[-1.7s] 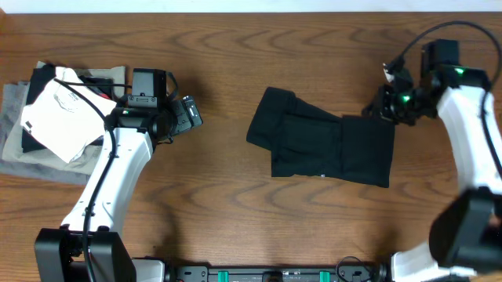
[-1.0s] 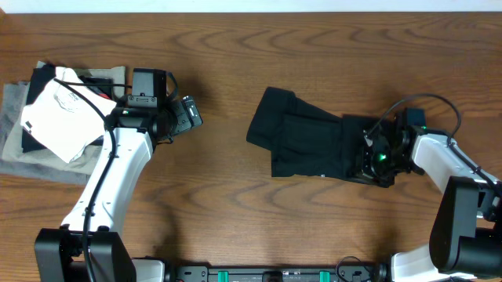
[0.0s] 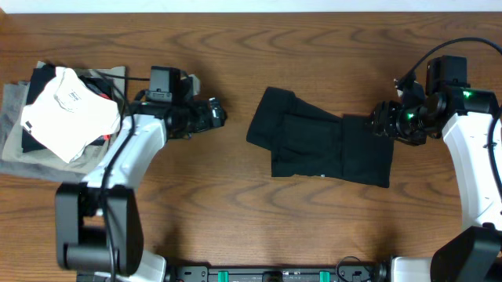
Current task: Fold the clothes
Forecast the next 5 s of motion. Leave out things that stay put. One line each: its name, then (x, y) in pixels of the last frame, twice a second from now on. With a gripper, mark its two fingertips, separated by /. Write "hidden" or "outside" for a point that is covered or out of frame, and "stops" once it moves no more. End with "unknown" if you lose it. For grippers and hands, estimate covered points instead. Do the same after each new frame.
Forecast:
black garment: (320, 141) (320, 141) (320, 141) (320, 141) (321, 142) (323, 142) (326, 143) (334, 145) (338, 146) (341, 146) (315, 143)
robot's left gripper: (195, 120)/(226, 114) (222, 110)/(249, 109) (239, 116)/(264, 118) (255, 121)/(277, 124) (271, 141)/(294, 139) (246, 121)/(269, 116) (255, 119)/(279, 116) (280, 141)/(303, 139) (286, 140)/(305, 138) (300, 140)/(313, 140) (282, 139)/(283, 139)
robot's right gripper: (365, 125)/(385, 132) (365, 127)/(385, 133) (365, 128)/(384, 134) (365, 130)/(383, 136) (365, 135)/(383, 140) (365, 136)/(382, 140) (363, 136)/(380, 140) stops

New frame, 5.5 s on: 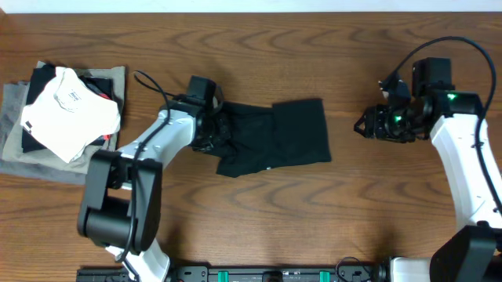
black garment: (267, 136) (273, 135) (286, 132) stops
robot's left gripper: (226, 138)/(227, 137) (233, 127)/(234, 127) (272, 125)/(273, 125) (282, 122)/(285, 122) (287, 116)/(295, 117) (284, 117)/(306, 122) (263, 104)/(293, 114) (170, 126)/(205, 120) (163, 136)/(201, 125) (124, 148)/(157, 124) (123, 149)/(156, 125)
robot's right gripper: (356, 127)/(373, 130) (331, 129)/(333, 129) (309, 140)/(309, 140) (306, 141)/(306, 141) (306, 142)/(306, 142) (323, 140)/(327, 140) (333, 119)/(346, 122) (298, 113)/(311, 114) (263, 113)/(279, 108) (256, 123)/(269, 115) (257, 129)/(268, 120)

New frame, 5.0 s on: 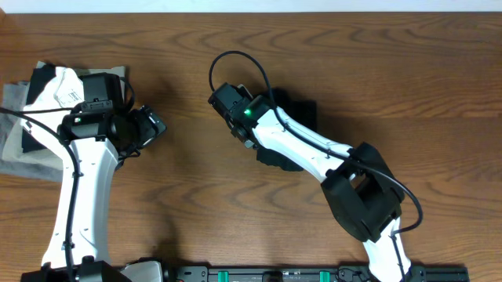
black garment: (286, 129) (287, 129) (289, 128) (289, 128) (289, 128) (289, 128) (289, 129) (292, 132) (301, 142) stops
robot's right gripper: (257, 129)/(268, 120) (268, 122)/(275, 117) (288, 112)/(289, 111) (296, 114)/(297, 113) (278, 136)/(286, 129) (271, 148)/(278, 140) (280, 146)/(287, 139) (303, 139)/(303, 139) (325, 139)/(325, 139) (317, 157)/(330, 153) (336, 132)/(350, 130)

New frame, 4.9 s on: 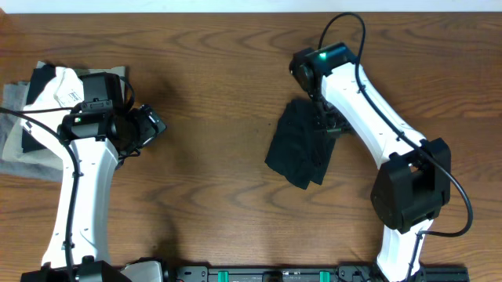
black garment: (303, 143) (303, 143) (303, 143) (303, 143) (305, 146) (308, 150) (317, 156) (319, 157) (319, 157) (321, 158) (324, 160)
robot's left gripper: (123, 148)/(156, 124) (123, 148)/(156, 124) (123, 148)/(156, 124) (123, 148)/(156, 124) (123, 148)/(156, 124) (123, 148)/(156, 124) (123, 148)/(156, 124) (131, 145)/(164, 122) (173, 133)/(207, 122) stops
robot's right gripper: (342, 138)/(354, 136) (304, 112)/(326, 108) (295, 115)/(314, 111) (296, 117)/(306, 114) (305, 117)/(307, 116) (332, 124)/(332, 124) (351, 137)/(351, 137) (340, 133)/(355, 131) (337, 126)/(337, 126) (331, 179)/(331, 179) (322, 163)/(322, 163)

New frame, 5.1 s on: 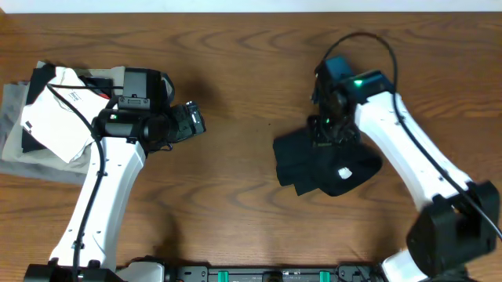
black garment: (325, 161) (325, 161) (320, 165) (314, 165) (313, 166) (311, 164) (308, 161) (308, 161) (311, 160) (318, 154) (324, 145)
robot's right gripper: (319, 147)/(319, 147) (314, 153)/(314, 153) (290, 174)/(290, 174) (283, 165)/(283, 165) (333, 134)/(333, 134) (314, 149)/(314, 149) (309, 132)/(309, 132) (310, 132)/(310, 132) (298, 167)/(298, 167) (317, 153)/(317, 153) (327, 109)/(327, 109)

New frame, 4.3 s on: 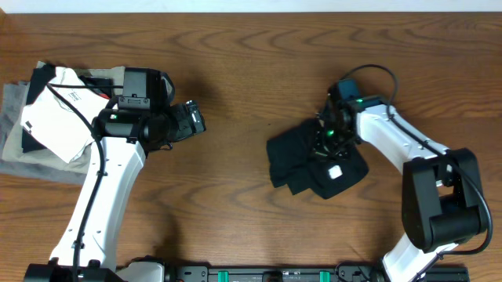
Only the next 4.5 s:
black garment: (316, 158) (321, 148) (327, 139) (332, 132) (341, 138) (358, 141) (358, 141) (358, 141) (347, 132) (333, 137)
robot's right gripper: (310, 160)/(310, 160) (325, 121)/(325, 121) (316, 90)/(316, 90) (293, 123)/(293, 123) (313, 167)/(313, 167) (353, 137)/(354, 137) (398, 143)/(398, 143) (388, 135)/(388, 135) (360, 114)/(360, 114) (351, 114)/(351, 114)

